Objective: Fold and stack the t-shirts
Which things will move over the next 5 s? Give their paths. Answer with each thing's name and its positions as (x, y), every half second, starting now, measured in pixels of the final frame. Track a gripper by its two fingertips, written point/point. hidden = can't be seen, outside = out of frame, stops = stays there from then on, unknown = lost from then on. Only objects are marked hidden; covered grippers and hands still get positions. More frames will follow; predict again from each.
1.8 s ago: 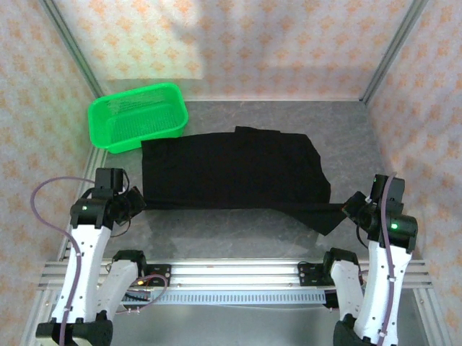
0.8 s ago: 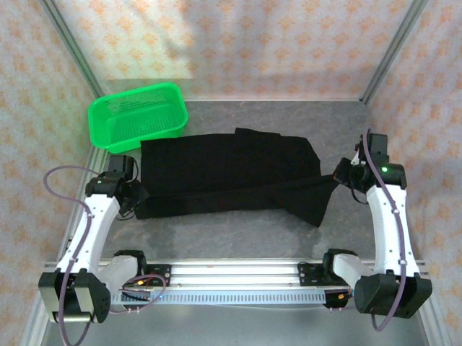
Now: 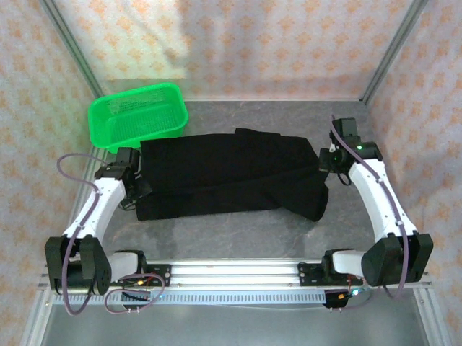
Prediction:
robot's left gripper: (139, 197)/(139, 197) (141, 193)/(141, 193) (143, 196)/(143, 195) (133, 190)/(148, 182) (140, 192)/(154, 182) (148, 197)/(161, 187) (155, 199)/(167, 190) (155, 201)/(166, 193) (145, 201)/(155, 192) stops
robot's right gripper: (330, 164)/(330, 164) (323, 156)/(323, 156) (319, 154)/(319, 154) (309, 146)/(309, 146) (301, 143)/(302, 143) (292, 138)/(311, 134) (307, 191)/(326, 194) (312, 201)/(321, 203) (320, 194)/(323, 194) (316, 200)/(324, 202) (311, 206)/(316, 208)

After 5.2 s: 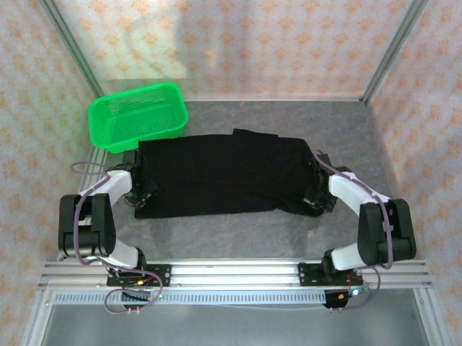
black t-shirt: (229, 175) (228, 180) (227, 185) (227, 190) stops
robot's left gripper: (143, 202)/(153, 193) (139, 204)/(150, 195) (139, 212)/(150, 202) (129, 214)/(148, 195) (174, 174)/(194, 163) (245, 168)/(252, 166) (263, 179)/(269, 177) (265, 186)/(273, 183) (261, 191)/(272, 186) (264, 187)/(276, 182) (267, 188)/(279, 184)
robot's right gripper: (316, 206)/(316, 206) (327, 209)/(327, 209) (327, 221)/(328, 222) (330, 199)/(341, 211) (300, 184)/(312, 196) (291, 185)/(291, 185) (290, 189)/(290, 189) stops

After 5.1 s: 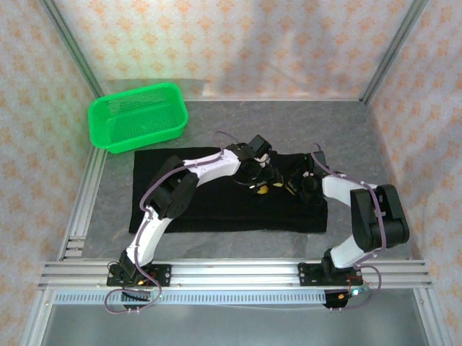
robot's left gripper: (269, 190)/(280, 185) (275, 185)/(283, 182) (279, 176)/(286, 173) (279, 180)/(286, 177) (277, 189)/(284, 186) (285, 198)/(292, 197) (284, 213)/(291, 213) (256, 162)/(266, 159) (247, 175)/(257, 172) (243, 187)/(253, 184) (247, 188)/(257, 185)
robot's right gripper: (289, 188)/(289, 188) (289, 187)/(289, 187) (288, 187)/(288, 187) (289, 187)/(289, 187) (300, 192)/(300, 192) (304, 185)/(308, 190) (295, 172)/(301, 179) (280, 173)/(290, 181) (280, 180)/(284, 182) (291, 187)/(291, 187) (299, 211)/(299, 211)

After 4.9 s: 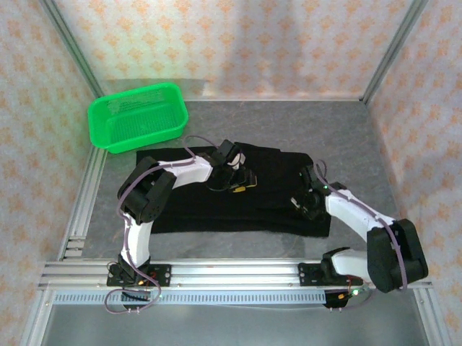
robot's left gripper: (245, 188)/(255, 184) (271, 191)/(281, 190) (275, 197)/(285, 199) (274, 207)/(283, 210) (281, 211)/(283, 212) (286, 205)/(286, 205) (286, 198)/(287, 199) (285, 198)/(293, 201) (287, 199)/(295, 202) stops
robot's right gripper: (298, 206)/(298, 206) (302, 211)/(307, 218) (310, 203)/(318, 213) (307, 201)/(315, 210) (308, 200)/(316, 209) (309, 204)/(317, 213) stops

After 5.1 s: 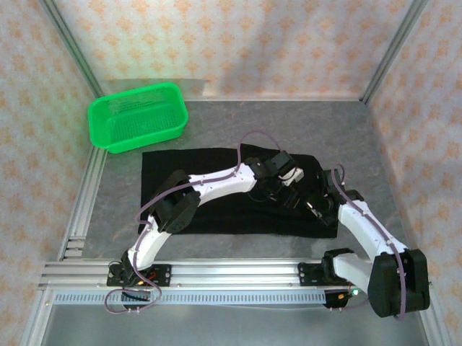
robot's left gripper: (288, 200)/(294, 203) (287, 194)/(296, 198) (290, 194)/(297, 197) (287, 201)/(293, 205) (290, 203)/(293, 205) (293, 202)/(293, 202) (293, 201)/(293, 202) (287, 186)/(287, 186) (279, 169)/(279, 169) (288, 191)/(298, 196) (286, 189)/(295, 196)
robot's right gripper: (312, 205)/(320, 214) (312, 205)/(320, 214) (312, 205)/(320, 214) (312, 205)/(321, 214) (313, 205)/(321, 214) (313, 200)/(322, 210) (314, 190)/(328, 203) (313, 187)/(329, 203) (310, 188)/(325, 203) (316, 190)/(332, 206) (316, 189)/(332, 205)

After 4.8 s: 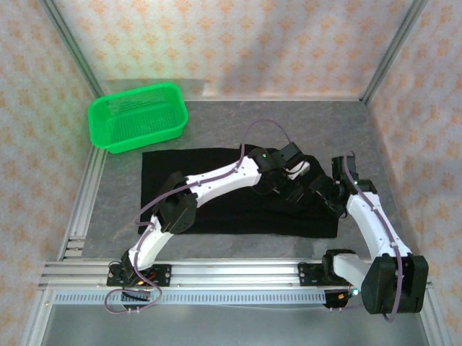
robot's left gripper: (287, 189)/(296, 196) (287, 194)/(295, 200) (288, 193)/(288, 193) (276, 176)/(276, 176) (264, 172)/(265, 172) (253, 174)/(260, 175) (241, 171)/(259, 173) (219, 210)/(236, 208) (211, 217)/(228, 215) stops
robot's right gripper: (316, 189)/(332, 205) (316, 189)/(332, 205) (316, 190)/(331, 206) (314, 190)/(329, 206) (310, 192)/(324, 207) (317, 206)/(323, 212) (316, 187)/(325, 198) (300, 178)/(307, 185) (297, 178)/(299, 180) (302, 170)/(302, 170) (303, 169)/(307, 172)

